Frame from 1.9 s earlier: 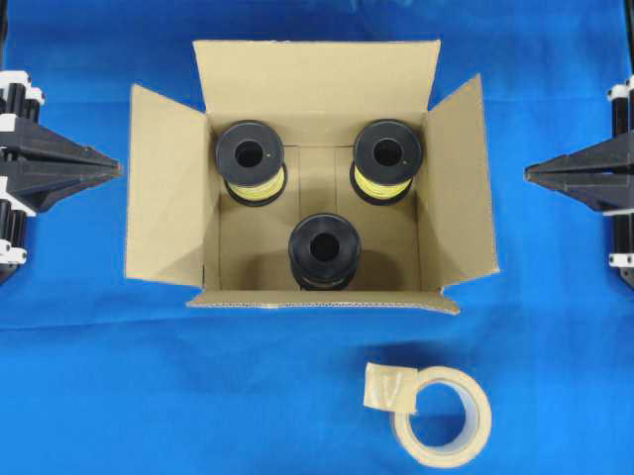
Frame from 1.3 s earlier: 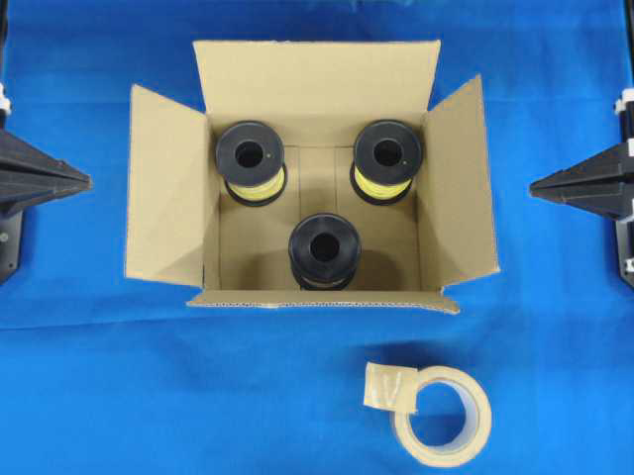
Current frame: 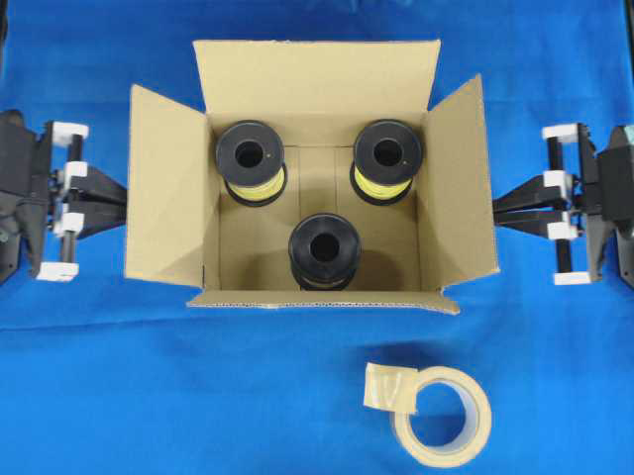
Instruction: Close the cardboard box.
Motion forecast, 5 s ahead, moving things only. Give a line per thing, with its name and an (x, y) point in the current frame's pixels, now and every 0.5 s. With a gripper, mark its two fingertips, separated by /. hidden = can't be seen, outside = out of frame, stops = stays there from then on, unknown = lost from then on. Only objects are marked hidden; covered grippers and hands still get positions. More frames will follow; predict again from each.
cardboard box: (314, 182) (319, 175) (319, 175) (319, 175) (319, 171) (319, 164) stops
robot's left gripper: (151, 213)/(150, 217) (222, 200)/(221, 205) (260, 208)/(260, 212) (273, 203)/(273, 207) (336, 134)/(336, 138) (355, 122)/(356, 126) (356, 122)/(356, 126) (354, 123)/(354, 127) (351, 127)/(352, 131) stops
robot's right gripper: (478, 222)/(477, 213) (423, 220)/(422, 212) (378, 216)/(378, 209) (379, 218)/(379, 210) (379, 217)/(379, 210) (379, 217)/(379, 210) (380, 216)/(380, 208) (425, 272)/(423, 263) (469, 389)/(464, 380) (455, 383)/(451, 374) (431, 284)/(429, 275)

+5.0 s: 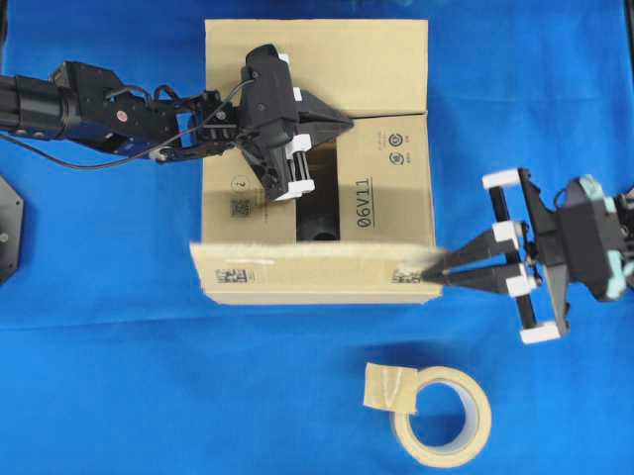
cardboard box: (319, 162) (319, 162) (319, 162) (319, 162) (319, 162) (319, 162) (319, 172) (319, 195) (319, 208) stops
robot's left gripper: (350, 131)/(351, 135) (350, 131)/(350, 135) (350, 131)/(351, 135) (344, 106)/(345, 110) (338, 11)/(339, 15) outside (320, 5)/(321, 9) (319, 71)/(320, 76) (295, 139)/(295, 144) (279, 180)/(279, 184) (276, 183)/(277, 188)
robot's right gripper: (431, 284)/(429, 275) (413, 251)/(413, 243) (410, 253)/(409, 245) (410, 253)/(409, 245) (410, 253)/(409, 245) (409, 253)/(408, 245) (408, 253)/(408, 245) (408, 253)/(408, 245) (406, 250)/(406, 242) (404, 231)/(404, 224) (405, 209)/(405, 202)

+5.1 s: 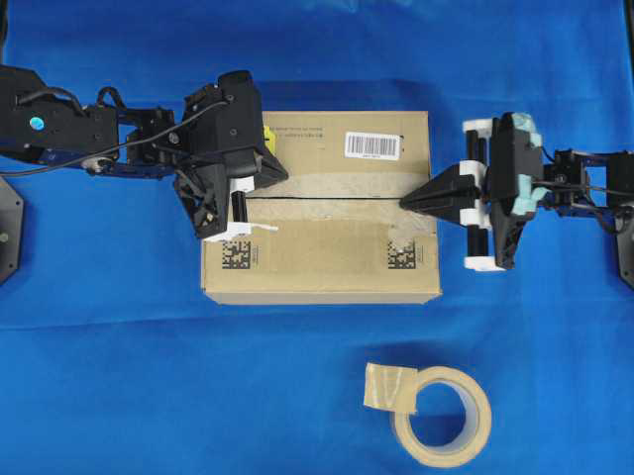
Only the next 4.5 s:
robot's left gripper: (277, 183)/(277, 187) (283, 187)/(283, 191) (275, 191)/(275, 195) (245, 190)/(245, 194) (219, 192)/(219, 196) (223, 200)/(223, 204) stops

